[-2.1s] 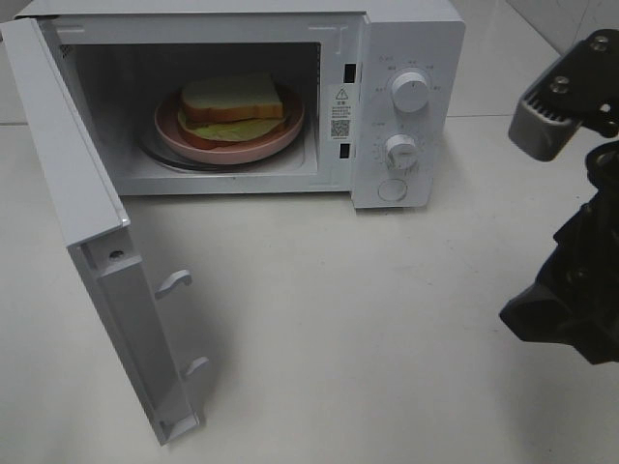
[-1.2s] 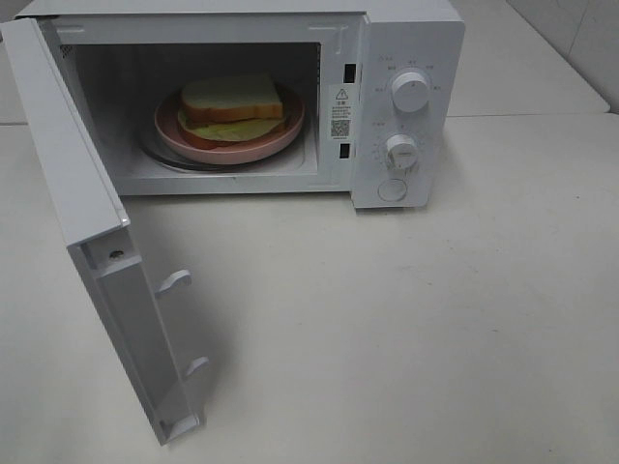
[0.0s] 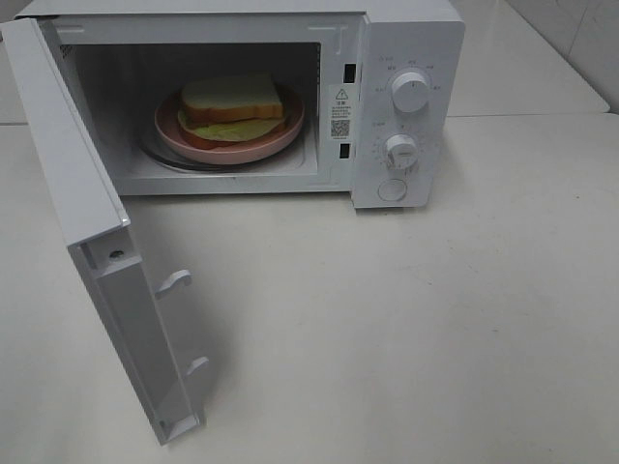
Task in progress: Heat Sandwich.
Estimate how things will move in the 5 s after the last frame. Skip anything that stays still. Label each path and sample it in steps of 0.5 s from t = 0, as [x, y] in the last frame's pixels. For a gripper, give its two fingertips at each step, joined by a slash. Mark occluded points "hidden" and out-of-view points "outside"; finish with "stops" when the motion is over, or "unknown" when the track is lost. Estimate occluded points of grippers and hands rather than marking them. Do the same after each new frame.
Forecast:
white microwave door: [94, 220] [94, 220] [94, 220] [94, 220] [94, 220] [94, 220] [94, 220] [94, 220] [94, 220] [100, 217] [130, 202]

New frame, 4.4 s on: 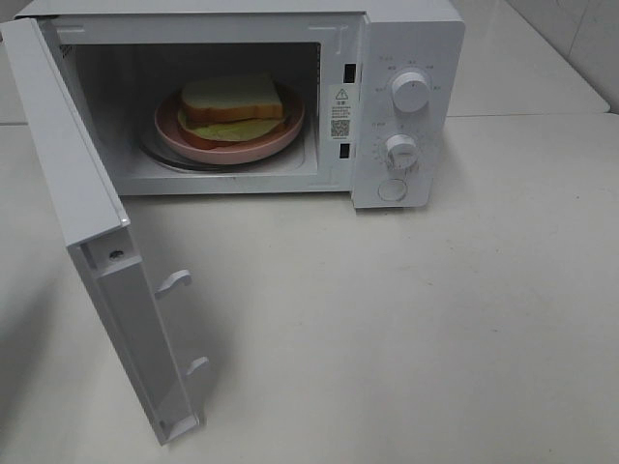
white microwave door: [94, 220] [124, 205] [155, 191] [184, 161] [197, 136] [198, 123] [198, 116] stops
left gripper: outside outside [93, 144]/[98, 154] [133, 126]/[138, 136] [188, 105]/[195, 114] [245, 92]/[252, 100] [290, 88]/[296, 95] [300, 87]/[308, 94] [281, 92]/[288, 99] [226, 116]/[236, 122] [155, 144]/[169, 151]

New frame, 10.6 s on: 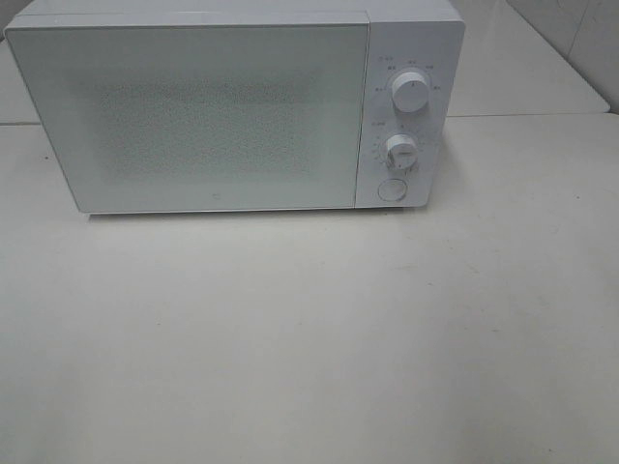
right gripper: outside outside outside [563, 102]/[594, 106] [488, 134]/[540, 138] [440, 154]/[493, 160] [394, 163]/[449, 166] [366, 158]/[426, 160] [368, 151]/[425, 153] [380, 150]/[420, 152] [386, 151]/[416, 152]

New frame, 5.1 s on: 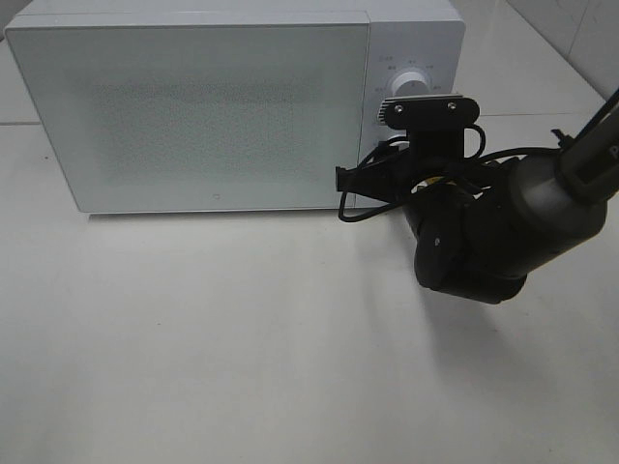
right gripper: [387, 151]/[416, 152] [387, 150]/[416, 153] [388, 144]/[414, 158] [393, 141]/[409, 162] [399, 138]/[403, 165] [397, 134]/[394, 171] [385, 128]/[382, 182] [373, 122]/[369, 192] [368, 119]/[367, 195] [357, 127]/[355, 185] [331, 172]/[331, 185]

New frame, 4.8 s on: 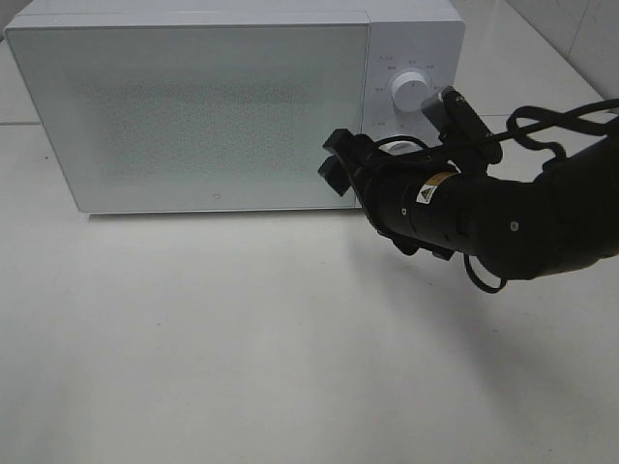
right gripper: [335, 140]/[327, 175] [327, 221]/[338, 199] [344, 270]/[364, 232] [438, 299]/[467, 259] [574, 294]/[609, 280] outside outside outside outside outside outside

